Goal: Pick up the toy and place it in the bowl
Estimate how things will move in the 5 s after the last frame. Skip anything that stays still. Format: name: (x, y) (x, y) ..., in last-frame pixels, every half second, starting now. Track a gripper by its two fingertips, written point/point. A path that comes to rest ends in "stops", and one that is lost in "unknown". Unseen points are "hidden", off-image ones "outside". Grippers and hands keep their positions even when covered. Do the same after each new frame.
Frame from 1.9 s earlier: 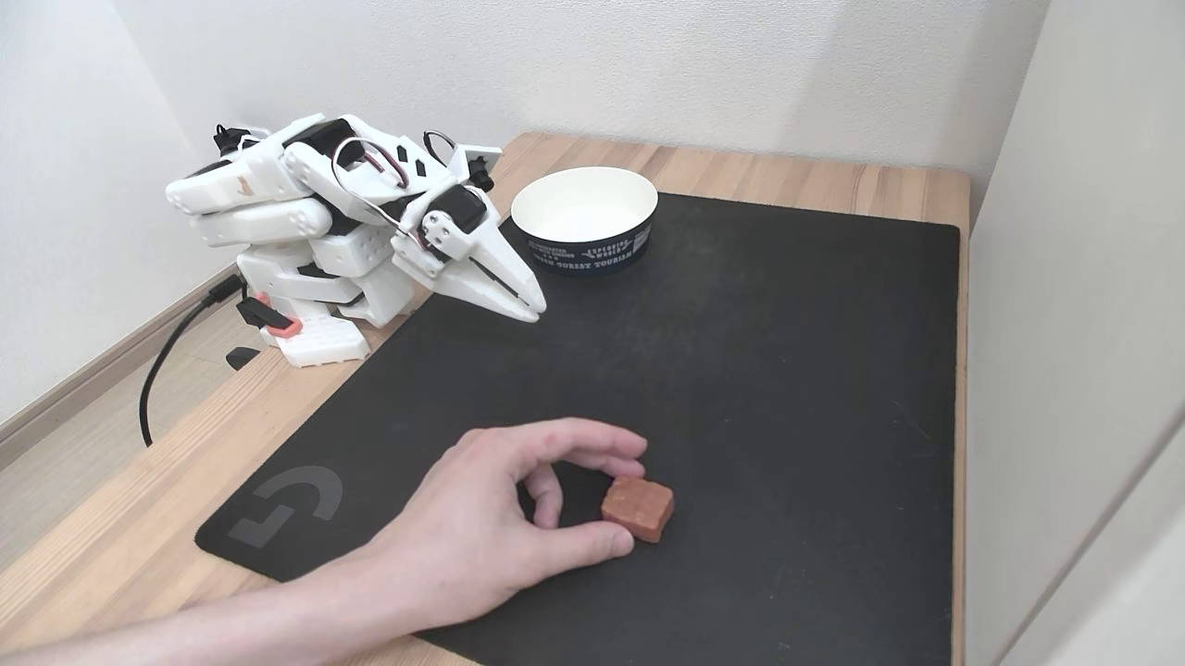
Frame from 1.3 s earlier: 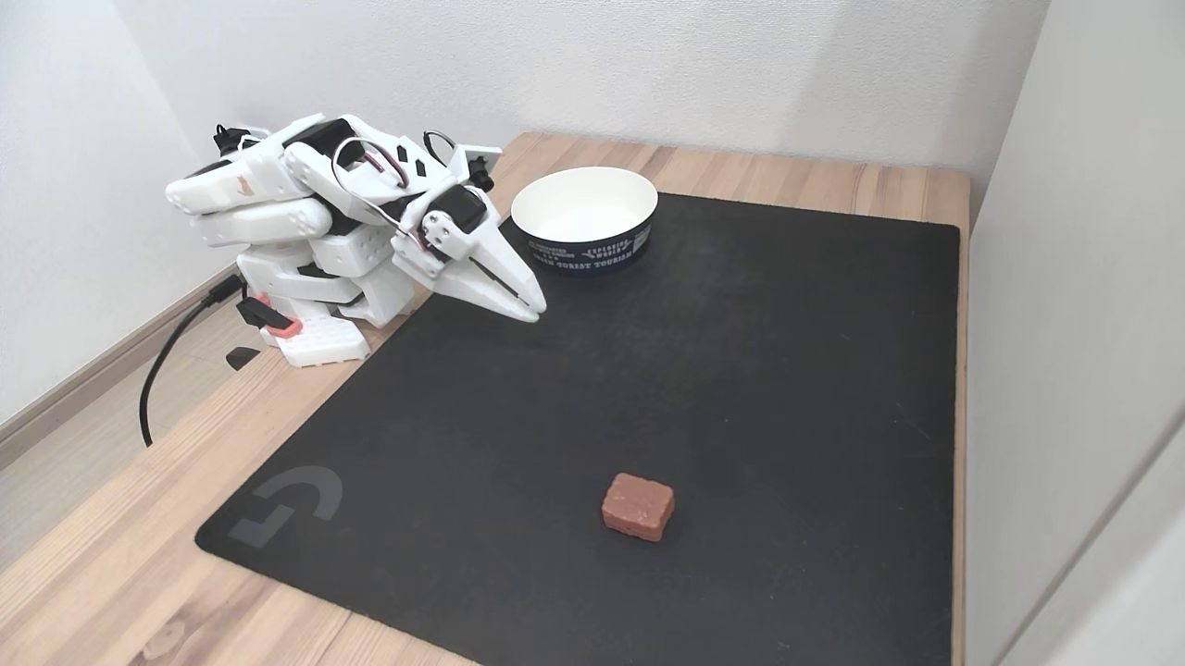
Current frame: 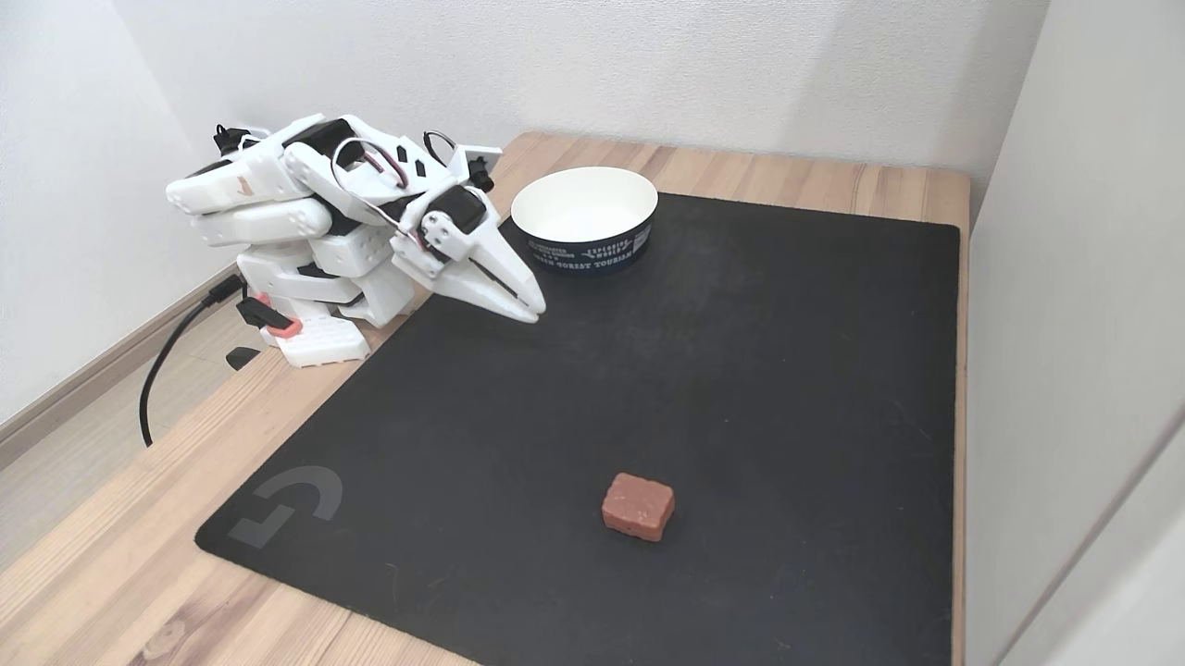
gripper: (538, 319)/(539, 318) (538, 319)/(538, 319) (535, 322)/(536, 322) (516, 313)/(516, 313) (540, 282)/(540, 281) (592, 365)/(593, 365) (639, 451)/(640, 452) (652, 467)/(652, 467) (644, 475)/(644, 475) (639, 479)/(639, 479) (627, 473)/(627, 473)

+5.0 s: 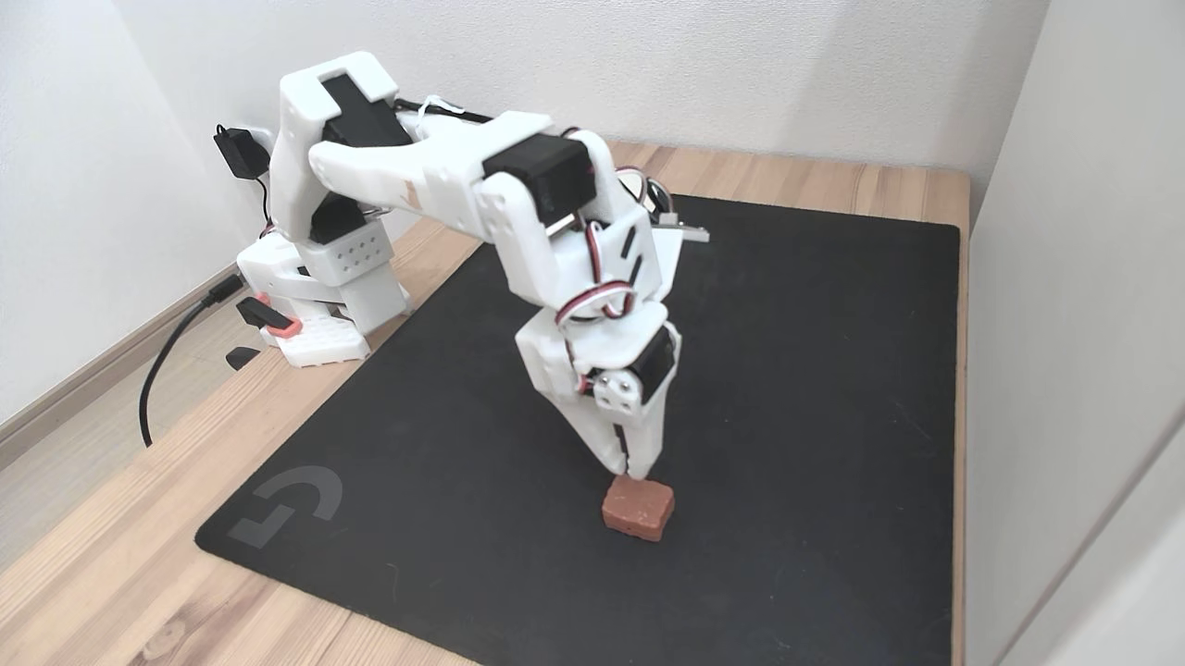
brown toy block: (637, 507) (637, 507) (637, 507) (637, 507) (637, 507) (637, 507) (637, 507) (624, 507) (618, 512) (700, 368) (693, 222)
gripper: (627, 473)/(627, 473) (627, 475)/(653, 482) (614, 470)/(657, 484) (608, 468)/(651, 482) (605, 475)/(666, 497) (600, 471)/(661, 494) (604, 500)/(662, 526) (606, 502)/(622, 509) (609, 499)/(625, 508) (701, 360)/(715, 366) (729, 221)/(744, 216)

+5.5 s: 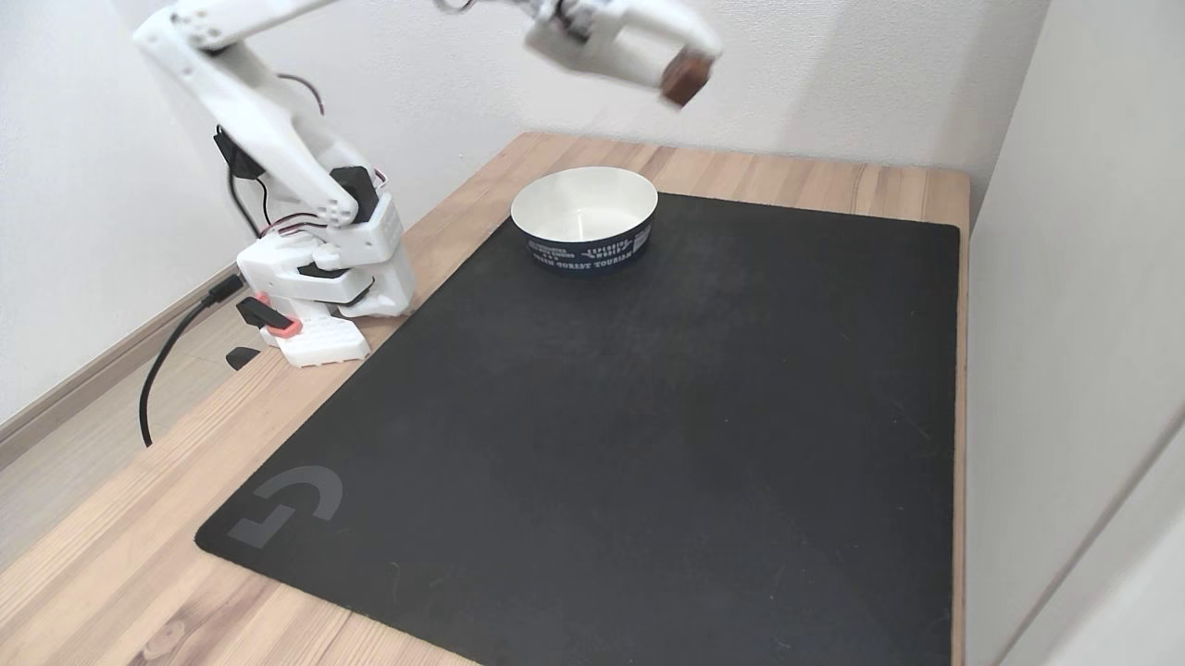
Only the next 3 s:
brown toy block: (687, 76) (592, 161) (574, 179) (598, 235) (586, 233) (575, 231) (563, 229)
gripper: (687, 87)/(698, 77) (594, 163)/(603, 158) (575, 178)/(583, 174) (569, 176)/(591, 163) (598, 197)/(598, 196) (548, 290)/(548, 290) (520, 339)/(520, 339)

